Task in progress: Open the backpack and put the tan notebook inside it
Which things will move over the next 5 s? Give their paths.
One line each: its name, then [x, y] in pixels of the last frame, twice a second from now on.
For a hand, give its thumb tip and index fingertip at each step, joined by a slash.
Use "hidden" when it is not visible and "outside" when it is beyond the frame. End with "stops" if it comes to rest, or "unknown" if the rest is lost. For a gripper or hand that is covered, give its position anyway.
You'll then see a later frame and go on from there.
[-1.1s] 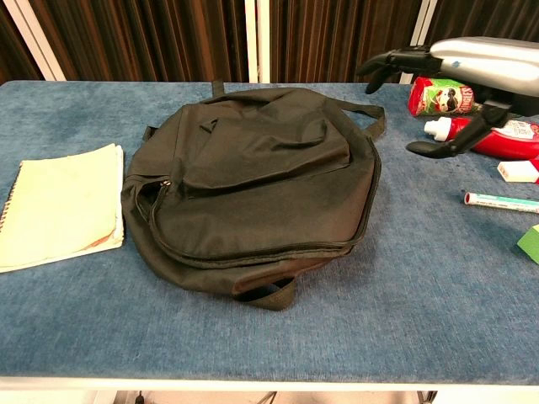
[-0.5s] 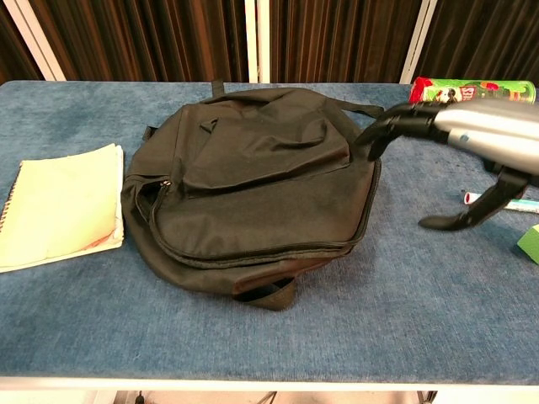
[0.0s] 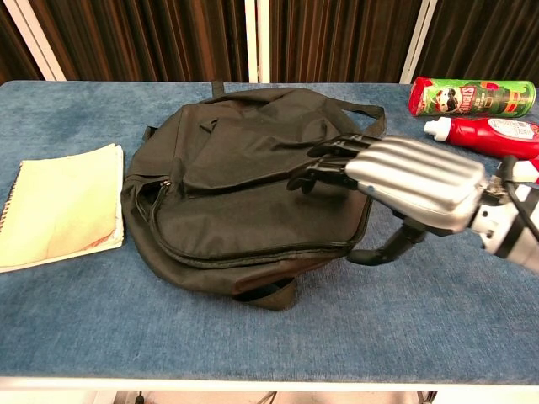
black backpack: [252, 190] [252, 190] [254, 178] [258, 162] [262, 163] [262, 164] [267, 164] [268, 164] [268, 163] [265, 156] [263, 151]
tan spiral notebook: [62, 208] [62, 208] [62, 208] [62, 208] [62, 208] [82, 203] [102, 188] [107, 178] [99, 166] [70, 133] [90, 128]
left robot hand: outside outside outside outside [0, 244]/[28, 161] [25, 239]/[64, 158] [49, 217]/[87, 145] [59, 198]/[86, 154] [59, 180]/[53, 157] outside [62, 146]/[17, 128]
right robot hand: [348, 257]/[289, 188] [323, 217]/[292, 183] [323, 139]/[307, 105] [330, 75]/[330, 49] [326, 75]/[331, 50] [327, 76]/[332, 52] [327, 77]/[332, 53] [332, 77]/[337, 52] [330, 79]/[335, 54] [315, 51]/[321, 27] [295, 23]/[302, 5]

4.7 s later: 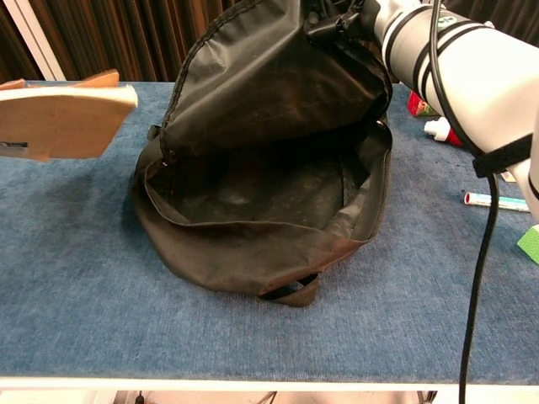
black backpack: [264, 153] [263, 150] [257, 146] [255, 146] [254, 146] [254, 146] [252, 143] [249, 145] [250, 148] [253, 167] [256, 184]
tan spiral notebook: [57, 119] [111, 135] [182, 133] [237, 139] [257, 197] [273, 163] [276, 157] [251, 148] [240, 158] [238, 163] hidden
left robot hand: outside [62, 146]/[17, 128] [118, 143]/[74, 120] [182, 167]/[154, 141] [217, 229]/[199, 203] [255, 183]/[241, 164] [257, 176]/[247, 161] [239, 171]/[224, 156] [213, 176]/[224, 129] [104, 152]/[121, 82] outside
right robot hand: [307, 35]/[313, 12] [287, 15]/[295, 0] [261, 1]/[271, 0] [263, 0]/[273, 0] [263, 0]/[273, 0] [256, 0]/[266, 0] [252, 0]/[262, 0] [254, 0]/[264, 0] [260, 7]/[268, 0] [276, 75]/[267, 49] [374, 138]/[341, 54]

